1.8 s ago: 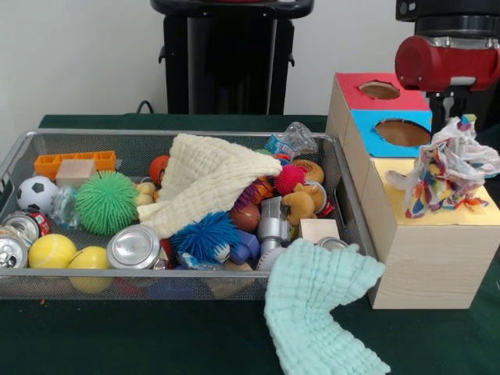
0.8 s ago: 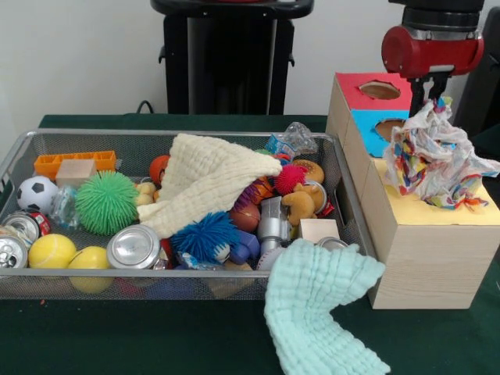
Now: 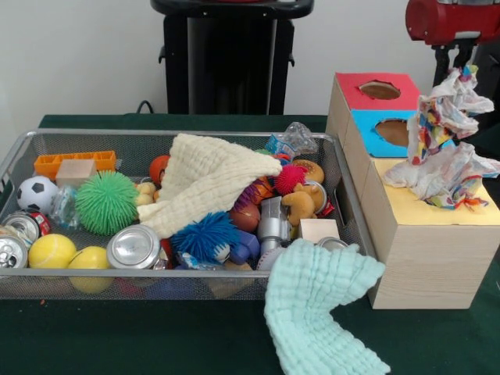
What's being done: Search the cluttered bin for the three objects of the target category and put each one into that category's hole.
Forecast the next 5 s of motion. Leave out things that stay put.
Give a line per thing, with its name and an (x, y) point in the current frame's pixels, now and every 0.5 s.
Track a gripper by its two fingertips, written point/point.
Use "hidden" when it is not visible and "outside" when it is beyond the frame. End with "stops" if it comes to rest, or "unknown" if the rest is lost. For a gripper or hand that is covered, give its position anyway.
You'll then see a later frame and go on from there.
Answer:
crumpled colorful wrapping paper: (445, 145) (450, 146) (447, 155) (444, 166) (443, 171) (445, 174) (449, 178) (452, 182) (453, 185) stops
gripper: (442, 105)/(442, 105) (456, 105)/(456, 105) (444, 125)/(444, 125) (438, 149)/(438, 149) (431, 161)/(431, 161) (437, 167)/(437, 167) (454, 176)/(454, 176) (455, 184)/(455, 184) (457, 190)/(457, 190) stops

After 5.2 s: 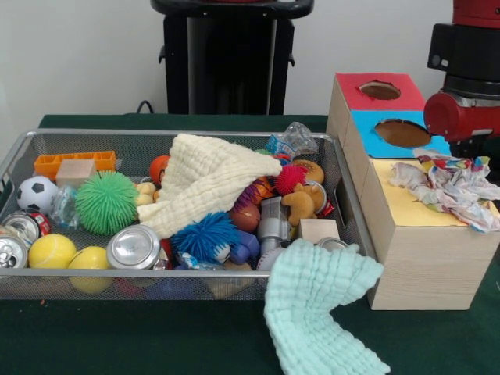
crumpled colorful wrapping paper: (451, 187) (441, 190) (436, 190) (435, 190) (437, 191) (437, 191) (435, 189) (433, 185) stops
gripper: (456, 192)/(456, 192) (435, 202)/(435, 202) (406, 221)/(406, 221) (411, 228)/(411, 228) (413, 229)/(412, 229) (426, 231)/(412, 234) (425, 228)/(410, 231) (425, 208)/(409, 210) (428, 188)/(412, 190) (423, 186)/(401, 189) (423, 180)/(397, 184)

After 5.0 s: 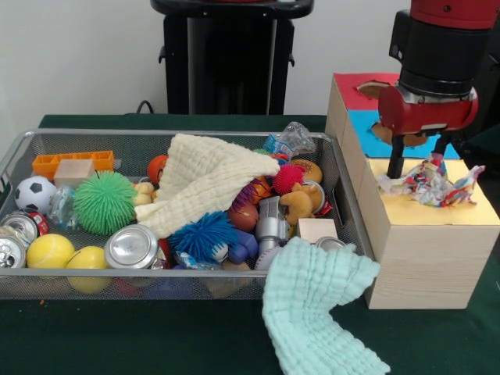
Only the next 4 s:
crumpled colorful wrapping paper: (431, 183) (435, 174) (439, 168) stops
gripper: (423, 180)/(397, 184) (412, 157)/(383, 161) (418, 146)/(391, 149) (415, 142)/(415, 142) (432, 139)/(400, 143) (432, 139)/(399, 143) (441, 120)/(407, 124) (454, 88)/(419, 93) (449, 86)/(449, 86)

